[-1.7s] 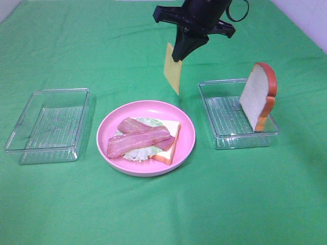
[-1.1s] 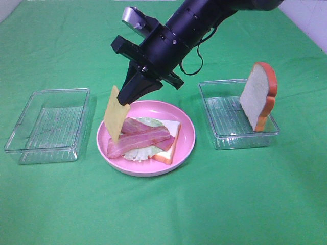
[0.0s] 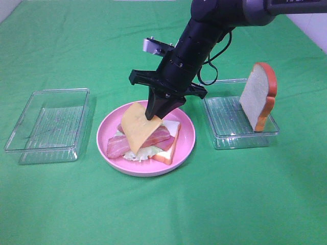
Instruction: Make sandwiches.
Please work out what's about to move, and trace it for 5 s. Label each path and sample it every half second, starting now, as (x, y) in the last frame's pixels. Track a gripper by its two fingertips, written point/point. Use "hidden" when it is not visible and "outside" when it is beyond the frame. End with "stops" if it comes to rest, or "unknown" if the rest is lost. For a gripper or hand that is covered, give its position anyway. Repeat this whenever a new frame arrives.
yellow cheese slice: (140, 127) (150, 139) stops
white bread slice: (258, 96) (258, 96) (258, 96) (258, 96) (258, 96) (258, 96) (258, 96) (247, 93) (228, 87) (190, 100) (146, 105)
black robot gripper: (148, 119)/(153, 119) (153, 101)/(183, 100) (194, 79)/(231, 76) (238, 56)/(281, 52) (240, 77)/(281, 70) (241, 85)/(281, 78) (252, 84)/(272, 79) (248, 78)/(259, 74) (232, 70)/(243, 67) (198, 84)/(209, 85) (161, 93)/(170, 100)

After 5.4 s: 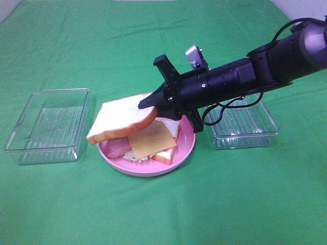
white bread slice: (123, 117) (131, 124) (136, 128) stops
black robot gripper: (139, 107)/(147, 115) (141, 111)/(157, 124) (156, 111)/(183, 124) (214, 110)/(252, 112) outside outside outside outside outside outside outside

